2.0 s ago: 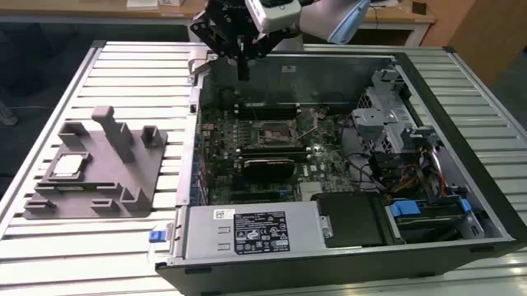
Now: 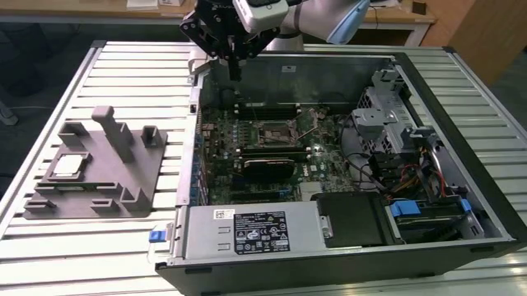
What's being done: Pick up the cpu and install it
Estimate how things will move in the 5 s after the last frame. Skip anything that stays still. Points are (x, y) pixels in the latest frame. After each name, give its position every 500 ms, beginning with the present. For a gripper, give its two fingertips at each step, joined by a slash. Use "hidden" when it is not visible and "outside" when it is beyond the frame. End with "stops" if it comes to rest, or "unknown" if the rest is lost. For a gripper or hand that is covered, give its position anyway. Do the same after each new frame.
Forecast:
gripper: (235, 77)/(235, 77) (230, 77)/(230, 77) (225, 77)/(224, 77) (219, 77)/(219, 77) (214, 77)/(213, 77) (208, 77)/(208, 77) (202, 77)/(202, 77) (195, 77)/(195, 77) (189, 77)/(188, 77) (182, 77)/(182, 77) (176, 77)/(175, 77)

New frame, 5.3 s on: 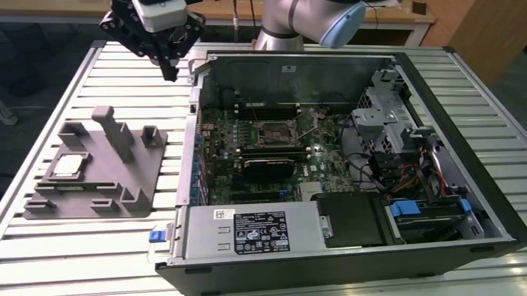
gripper: (172, 77)/(171, 77) (165, 77)/(165, 77) (159, 77)/(158, 77) (152, 77)/(152, 77) (146, 77)/(146, 77) (140, 77)/(139, 77) (133, 77)/(133, 77) (126, 77)/(126, 77) (120, 77)/(119, 77) (113, 77)/(112, 77) (105, 77)/(104, 77)

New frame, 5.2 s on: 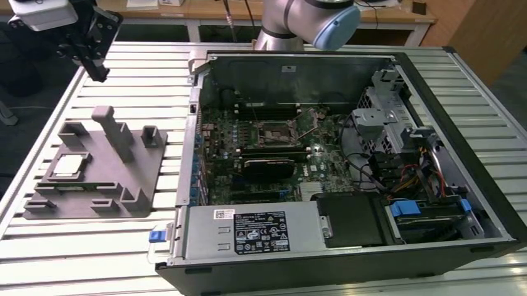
gripper: (101, 77)/(101, 77) (93, 78)/(93, 78) (87, 79)/(86, 79) (81, 81)/(80, 81) (76, 83)/(75, 83) (71, 85)/(70, 85) (66, 87)/(66, 87) (62, 90)/(61, 90) (57, 93)/(57, 93) (54, 97)/(53, 97) (53, 101)/(53, 101)

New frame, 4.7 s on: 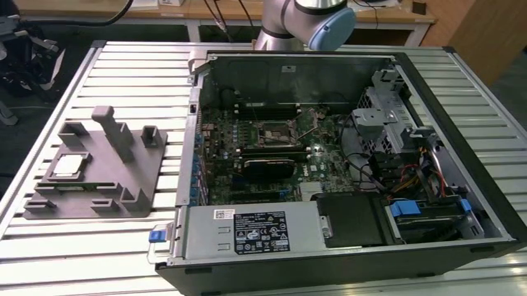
gripper: (53, 99)/(53, 99) (53, 103)/(53, 103) (55, 107)/(55, 107) (57, 111)/(57, 111) (60, 115)/(59, 115) (62, 119)/(62, 119) (63, 121)/(63, 121) stops

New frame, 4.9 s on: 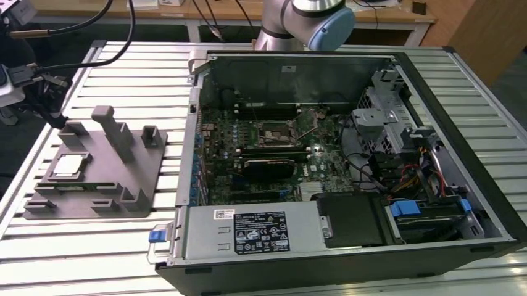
gripper: (62, 124)/(61, 124) (61, 126)/(61, 126) (60, 129)/(60, 129) (59, 132)/(59, 132) (59, 136)/(58, 136) (59, 141)/(59, 141) (60, 147)/(59, 147) (61, 152)/(61, 152) (63, 155)/(62, 155) (63, 158)/(63, 158) (63, 160)/(63, 160)

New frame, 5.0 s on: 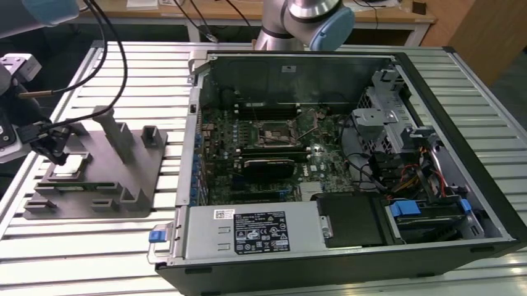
gripper: (63, 160)/(63, 160) (65, 163)/(65, 163) (67, 165)/(67, 165) (67, 165)/(67, 165) (71, 165)/(63, 165) (76, 165)/(58, 164) (79, 164)/(53, 164) (81, 164)/(53, 164) stops

